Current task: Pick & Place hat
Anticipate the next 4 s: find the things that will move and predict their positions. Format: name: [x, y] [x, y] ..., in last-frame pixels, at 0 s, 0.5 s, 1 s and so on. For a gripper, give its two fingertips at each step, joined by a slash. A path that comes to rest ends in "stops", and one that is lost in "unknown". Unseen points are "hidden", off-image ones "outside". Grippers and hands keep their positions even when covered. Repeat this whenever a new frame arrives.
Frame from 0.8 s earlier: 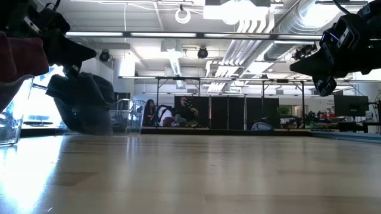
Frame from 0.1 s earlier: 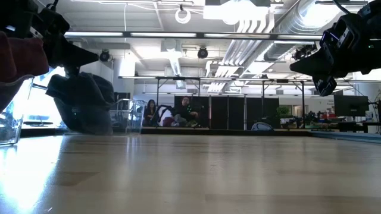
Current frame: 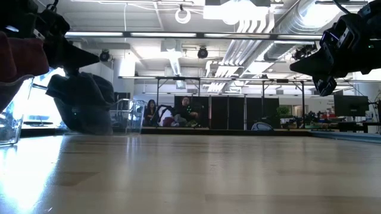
robot's right gripper: [291, 68]/[291, 68] [291, 68]/[291, 68] [291, 68]/[291, 68] [306, 48]/[305, 48] stops

